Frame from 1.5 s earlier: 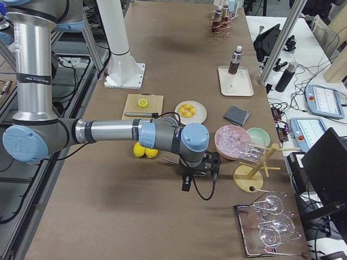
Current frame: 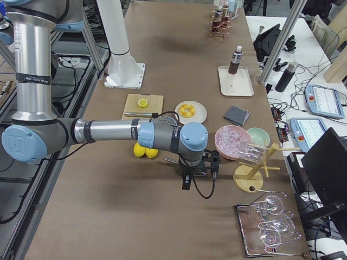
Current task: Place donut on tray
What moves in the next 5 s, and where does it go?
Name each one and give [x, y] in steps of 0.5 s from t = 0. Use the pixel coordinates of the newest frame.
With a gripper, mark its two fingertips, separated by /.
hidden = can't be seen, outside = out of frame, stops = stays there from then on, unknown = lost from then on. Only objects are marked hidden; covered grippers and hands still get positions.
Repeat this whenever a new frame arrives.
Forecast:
robot gripper: [186, 189]/[215, 178] [187, 189]/[215, 178] [188, 188]/[216, 177] [191, 182]/[218, 170] [198, 162]/[223, 148] [201, 148]/[224, 132] [196, 141]/[217, 127] [192, 135]/[210, 122] [190, 133]/[207, 121] [188, 131]/[205, 120] [187, 131]/[204, 120]

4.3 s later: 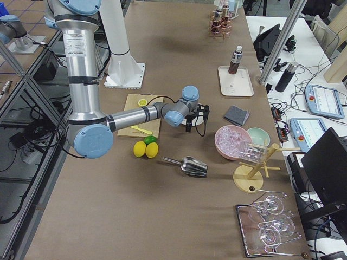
white plate: [191, 113] [191, 113] [191, 112] [190, 110] [195, 105] [206, 97] [216, 89] [224, 87] [232, 85] [239, 82] [239, 84]
robot gripper: [188, 132]/[205, 120] [187, 131]/[204, 120] [187, 129]/[204, 119] [188, 125]/[204, 117] [193, 119]/[209, 112] [203, 110]/[219, 104] [212, 102]/[229, 96] [220, 98]/[237, 92] [228, 94]/[245, 87] [236, 90]/[252, 83] [235, 90]/[251, 82]

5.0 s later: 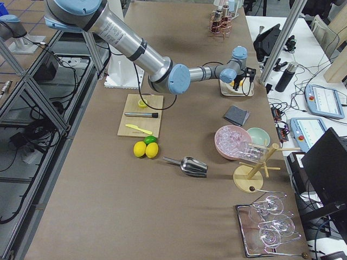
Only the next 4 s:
robot gripper: [235, 90]/[251, 82] [235, 92]/[251, 82] [228, 97]/[246, 86] [221, 101]/[241, 91] [209, 126]/[230, 115] [194, 157]/[218, 146] [180, 187]/[206, 176] [183, 187]/[212, 176] [186, 187]/[218, 177]

